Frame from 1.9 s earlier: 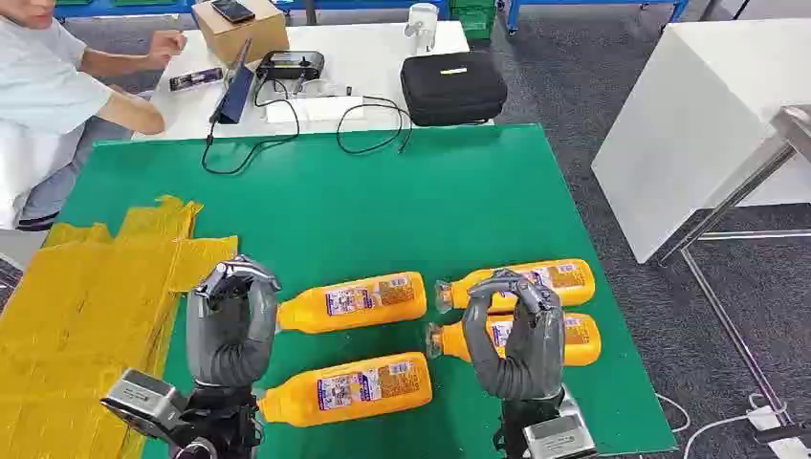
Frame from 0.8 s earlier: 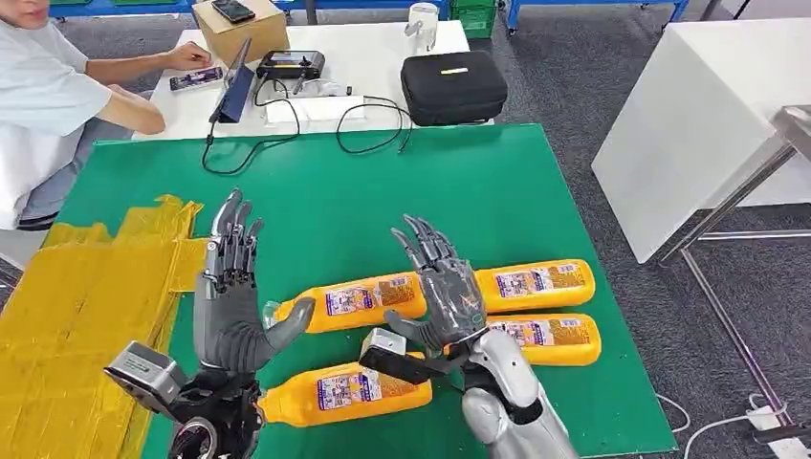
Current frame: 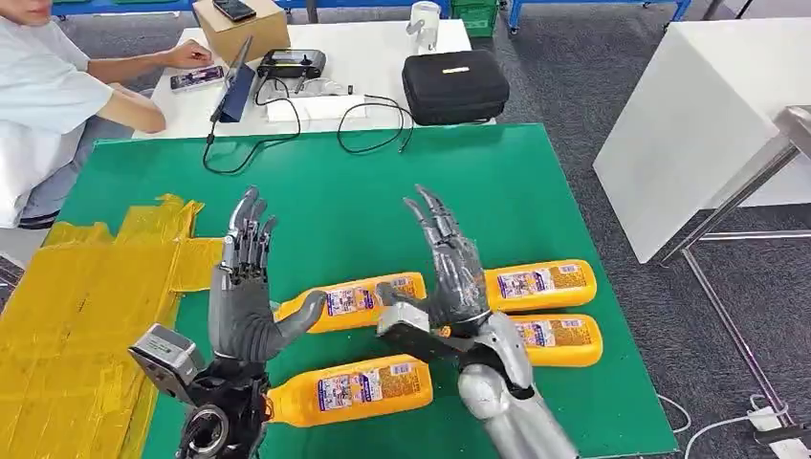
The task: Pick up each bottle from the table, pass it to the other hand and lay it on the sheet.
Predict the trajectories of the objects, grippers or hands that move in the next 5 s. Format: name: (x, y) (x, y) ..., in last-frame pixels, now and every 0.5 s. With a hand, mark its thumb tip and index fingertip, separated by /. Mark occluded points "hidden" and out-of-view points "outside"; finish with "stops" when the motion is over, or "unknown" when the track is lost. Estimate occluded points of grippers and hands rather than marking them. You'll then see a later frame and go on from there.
orange detergent bottle: (351, 303) (351, 303) (351, 303) (351, 303) (351, 303) (354, 302) (365, 290) (387, 244) (409, 197) (478, 151) (431, 198)
left robot hand: (322, 293)/(253, 190) (317, 294)/(248, 195) (317, 294)/(247, 197) (327, 284)/(263, 186) (336, 276)/(278, 177) (337, 275)/(280, 177) (345, 276)/(288, 177) (345, 280)/(289, 182) (346, 284)/(291, 186) (348, 286)/(294, 188) (360, 287)/(308, 175)
right robot hand: (379, 288)/(405, 199) (419, 278)/(502, 177) (433, 282)/(519, 183) (398, 308)/(416, 228) (375, 327)/(347, 265) (384, 326)/(355, 262) (403, 307)/(388, 260) (421, 277)/(419, 228) (439, 248)/(451, 197) (472, 213)/(509, 169) (401, 273)/(447, 225)

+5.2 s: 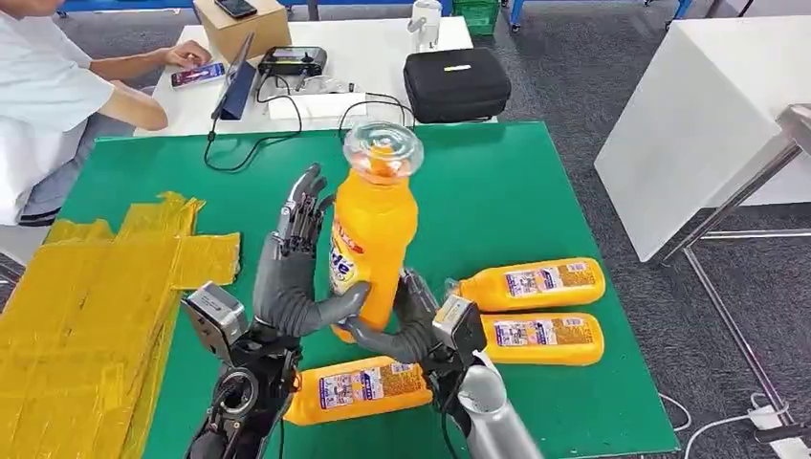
orange detergent bottle: (373, 241) (357, 251) (351, 252) (345, 253) (342, 254) (342, 254) (338, 261) (335, 266) (297, 248) (202, 208) (106, 206)
left robot hand: (366, 287)/(317, 166) (373, 288)/(326, 174) (374, 288)/(320, 190) (376, 289)/(315, 206) (377, 289)/(313, 213) (378, 289)/(313, 213) (375, 290)/(340, 224) (374, 290)/(359, 231) (340, 268)/(315, 218) (253, 220)/(210, 187) (142, 222)/(122, 165)
right robot hand: (342, 323)/(387, 269) (332, 328)/(378, 276) (335, 329)/(376, 271) (338, 329)/(374, 265) (340, 330)/(374, 262) (340, 330)/(374, 262) (348, 327)/(372, 257) (353, 325)/(370, 254) (360, 319)/(390, 238) (379, 306)/(437, 204) (404, 296)/(474, 195)

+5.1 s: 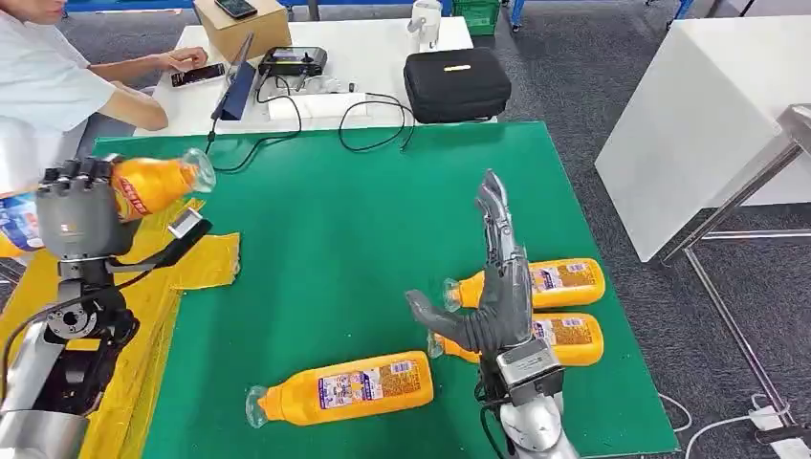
orange detergent bottle: (86, 205) (114, 241) (147, 283) (151, 276) (155, 272) (158, 274) (159, 277) (156, 281) (154, 283) (154, 230) (167, 156)
orange detergent bottle: (346, 389) (346, 389) (346, 389) (346, 389) (346, 389) (346, 389) (343, 386) (327, 372) (318, 356) (328, 328) (405, 255)
left robot hand: (120, 222)/(104, 161) (145, 258)/(143, 203) (171, 294)/(170, 250) (178, 291)/(175, 243) (189, 285)/(179, 233) (216, 266)/(179, 204) (240, 251)/(184, 180) (257, 251)/(202, 173) (271, 256)/(216, 167) (271, 269)/(215, 172) (294, 283)/(249, 185)
right robot hand: (409, 294)/(482, 193) (402, 299)/(471, 193) (389, 304)/(452, 194) (377, 307)/(428, 198) (367, 319)/(402, 214) (366, 368)/(364, 278) (362, 405)/(331, 328) (348, 393)/(319, 328) (341, 381)/(314, 327) (350, 359)/(335, 304) (400, 306)/(426, 247)
human hand on the left: outside outside outside outside outside outside (123, 103)/(129, 111) (128, 197)/(126, 210) (128, 257)/(127, 275) (128, 215)/(140, 244) (161, 168)/(180, 191)
human hand on the right: (190, 67)/(203, 62) (185, 70)/(204, 62) (169, 75)/(203, 62) (178, 74)/(203, 65) (186, 73)/(203, 67) (186, 71)/(205, 66) (186, 70)/(207, 66) (185, 78)/(207, 73) (182, 81)/(207, 76) (187, 78)/(207, 73) (191, 72)/(206, 68)

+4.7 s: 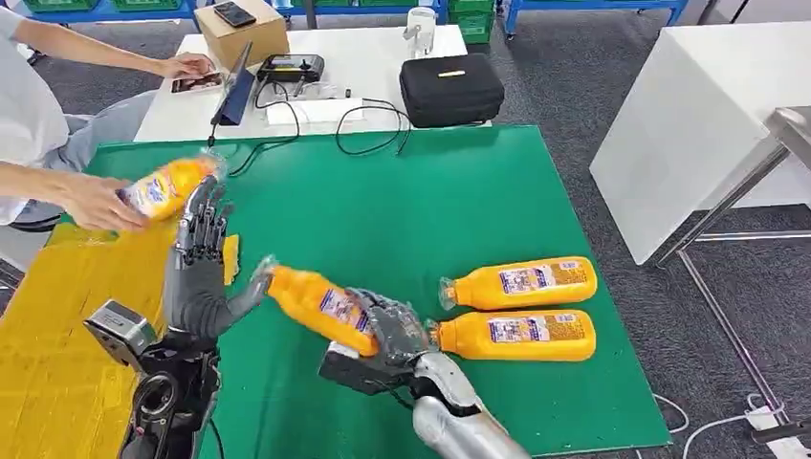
orange detergent bottle: (155, 195) (175, 129) stops
orange detergent bottle: (335, 314) (452, 216) (447, 221) (376, 249) (335, 275) (305, 289) (305, 290) (237, 255) (152, 259) (139, 289) (140, 301)
left robot hand: (269, 275)/(213, 176) (310, 289)/(272, 191) (328, 297)/(298, 195) (341, 304)/(317, 203) (335, 305)/(317, 207) (326, 303)/(327, 226) (327, 301)/(319, 245) (275, 256)/(233, 231) (190, 273)/(183, 218) (174, 305)/(178, 245) (175, 317)/(178, 258)
right robot hand: (355, 349)/(347, 290) (431, 278)/(479, 218) (424, 280)/(473, 222) (376, 309)/(405, 238) (342, 332)/(363, 260) (317, 342)/(332, 271) (318, 345)/(332, 271) (386, 317)/(432, 230) (460, 284)/(543, 209) (473, 274)/(567, 204) (470, 274)/(564, 204)
human hand on the left: (130, 185)/(147, 221) (181, 156)/(203, 171) (132, 142)/(136, 153) (96, 75)/(103, 85) (99, 65)/(107, 75) (98, 58)/(106, 68) outside outside outside outside outside
human hand on the right: (191, 77)/(208, 72) (190, 68)/(204, 66) stops

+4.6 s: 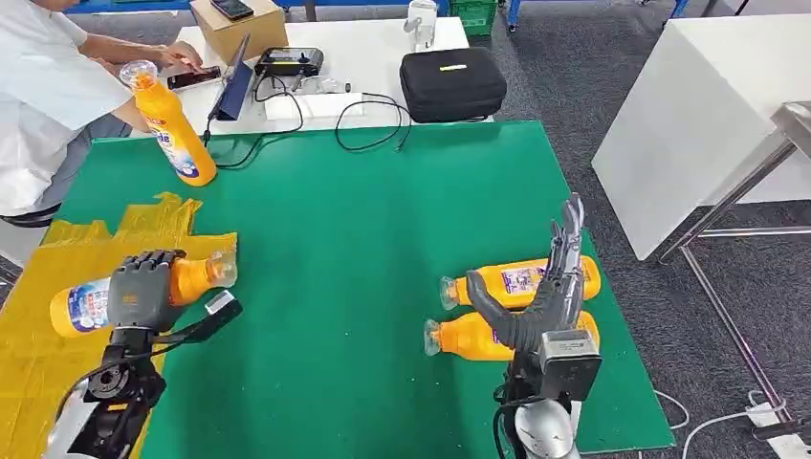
orange detergent bottle: (174, 128) (174, 128) (174, 128) (176, 130) (186, 137) (188, 138) (182, 136) stops
orange detergent bottle: (141, 295) (139, 303) (138, 310) (140, 311) (150, 304) (153, 304) (186, 304) stops
left robot hand: (175, 312)/(179, 252) (175, 318)/(178, 259) (175, 323)/(176, 266) (177, 323)/(178, 265) (188, 314)/(186, 254) (190, 312)/(187, 253) (237, 312)/(228, 254) (271, 308)/(251, 233) (302, 313)/(266, 223) (307, 312)/(271, 221) (313, 310)/(277, 218)
right robot hand: (473, 274)/(568, 204) (469, 274)/(563, 204) (466, 274)/(558, 203) (461, 272)/(551, 201) (438, 265)/(517, 192) (432, 262)/(511, 188) (440, 274)/(516, 203) (451, 279)/(530, 210) (447, 290)/(489, 214) (497, 284)/(520, 216) (547, 277)/(551, 217)
human hand on the right: (188, 67)/(203, 71) (186, 68)/(203, 71) (185, 68)/(203, 71) (184, 66)/(197, 67) (200, 79)/(211, 79) (204, 83)/(216, 82) (196, 79)/(210, 77) stops

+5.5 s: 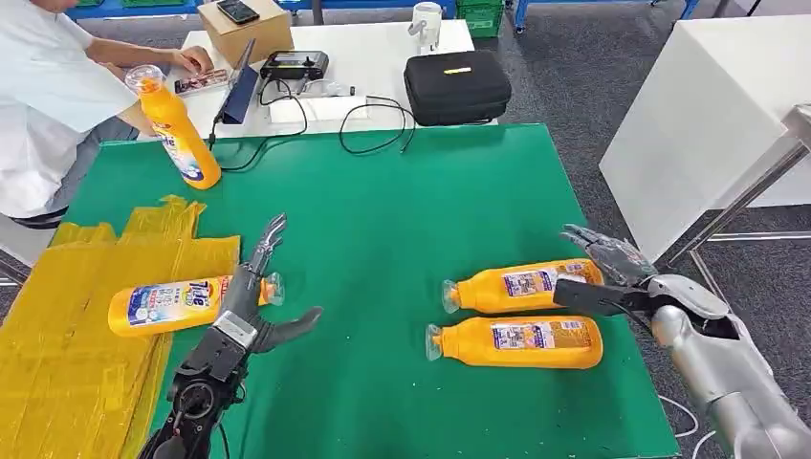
orange detergent bottle: (190, 306) (190, 306) (190, 306) (128, 254) (87, 197) (124, 134) stops
orange detergent bottle: (526, 288) (523, 294) (522, 293) (521, 284) (517, 261) (512, 189) (511, 180) (411, 233) (352, 275) (343, 285) (334, 295)
left robot hand: (321, 309)/(284, 217) (329, 312)/(297, 218) (337, 312)/(307, 217) (340, 315)/(309, 221) (344, 320)/(314, 225) (355, 325)/(327, 230) (367, 327)/(342, 231) (379, 327)/(354, 239) (377, 321)/(347, 249) (371, 318)/(350, 251) (366, 314)/(352, 253)
right robot hand: (570, 285)/(561, 233) (547, 311)/(537, 262) (532, 312)/(513, 260) (528, 306)/(512, 258) (524, 290)/(515, 241) (519, 237)/(539, 179) (496, 229)/(544, 173) (403, 279)/(441, 222) (348, 317)/(383, 262) (340, 328)/(373, 273) (331, 338)/(364, 285)
human hand on the left: outside (124, 72)/(123, 91) (147, 252)/(147, 275) (127, 226)/(134, 247) (116, 197)/(129, 216) (128, 157)/(143, 173) (106, 125)/(110, 138) (101, 114)/(105, 127) outside outside outside

